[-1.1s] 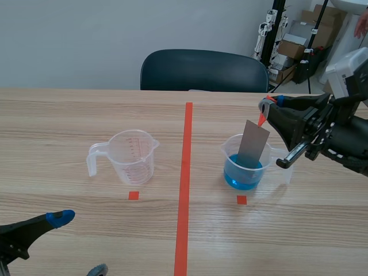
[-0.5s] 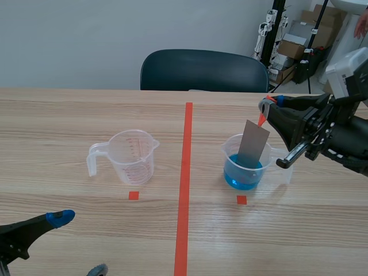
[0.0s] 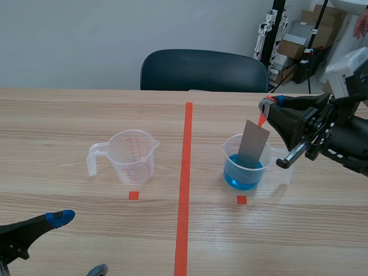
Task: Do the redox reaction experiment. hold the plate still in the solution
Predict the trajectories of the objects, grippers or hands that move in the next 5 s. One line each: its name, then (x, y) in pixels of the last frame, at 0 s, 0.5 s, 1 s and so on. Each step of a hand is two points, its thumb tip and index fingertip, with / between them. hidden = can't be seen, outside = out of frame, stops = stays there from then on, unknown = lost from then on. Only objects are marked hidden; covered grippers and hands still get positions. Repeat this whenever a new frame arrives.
left robot hand: (105, 268)/(72, 214) (104, 268)/(72, 214) (102, 268)/(71, 214) (98, 268)/(67, 214) (89, 268)/(61, 213) stops

